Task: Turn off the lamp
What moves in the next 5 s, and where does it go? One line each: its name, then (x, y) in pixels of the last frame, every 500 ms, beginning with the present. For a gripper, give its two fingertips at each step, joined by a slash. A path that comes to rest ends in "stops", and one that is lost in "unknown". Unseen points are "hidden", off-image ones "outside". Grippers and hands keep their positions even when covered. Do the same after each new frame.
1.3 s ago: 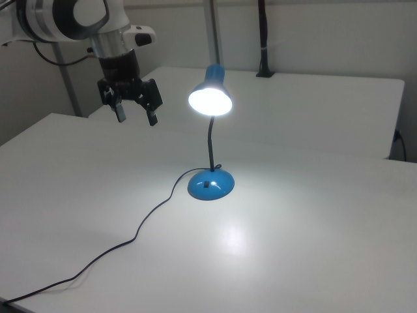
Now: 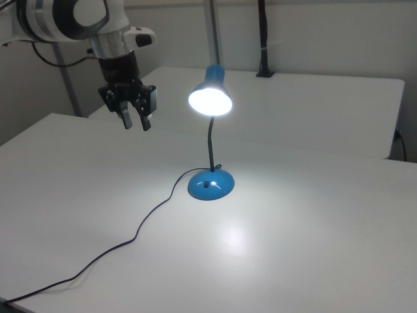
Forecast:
gripper: (149, 128)/(130, 127) (140, 130)/(139, 130) (142, 135)/(142, 135) (177, 158)/(177, 158) (199, 173)/(199, 173) (208, 182)/(208, 182) (213, 187)/(213, 187) (211, 185)/(211, 185) stops

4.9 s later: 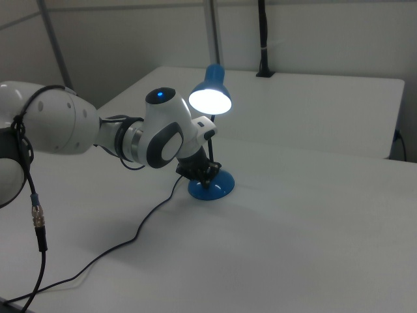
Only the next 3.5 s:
gripper: (208, 186)/(208, 186) (208, 187)/(208, 187) (204, 194)/(204, 194) (183, 186)/(183, 186) (151, 156)/(148, 156) (152, 134)/(133, 132) (153, 130)/(125, 127) (156, 127)/(129, 123)

